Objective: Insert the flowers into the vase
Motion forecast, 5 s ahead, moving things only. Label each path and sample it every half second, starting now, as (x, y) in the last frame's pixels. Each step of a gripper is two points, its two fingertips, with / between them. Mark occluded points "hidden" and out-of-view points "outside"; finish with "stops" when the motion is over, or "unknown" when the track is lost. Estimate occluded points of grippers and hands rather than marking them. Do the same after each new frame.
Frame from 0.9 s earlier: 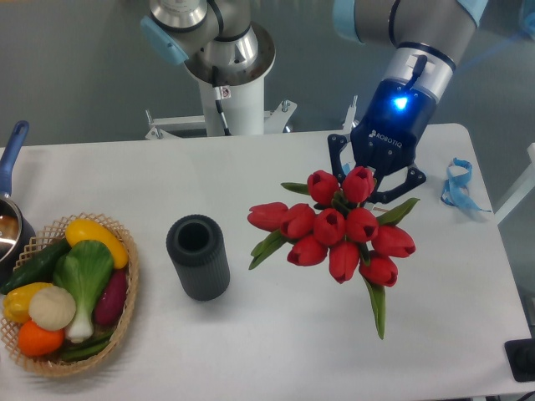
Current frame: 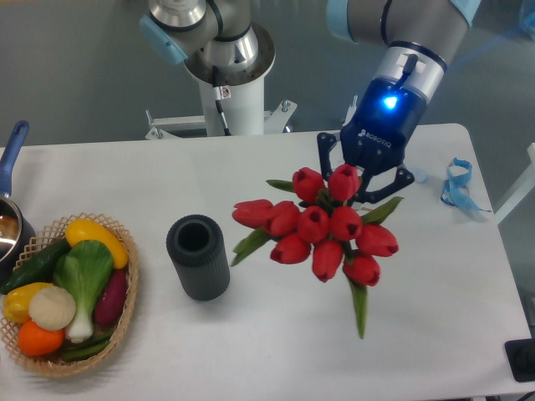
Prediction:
red tulip bouquet: (322, 231) (240, 202) (181, 180) (172, 198) (168, 211) (169, 220) (167, 231) (172, 239) (180, 240) stops
gripper: (341, 222)/(332, 217) (270, 216)/(261, 209) (197, 206)/(190, 198) (182, 217)/(176, 209) (184, 227)/(178, 219) (184, 236)/(178, 227) (185, 242)/(179, 233) (197, 255)/(178, 226) (219, 255)/(187, 213) (253, 239)/(217, 204) (367, 203)/(316, 181)

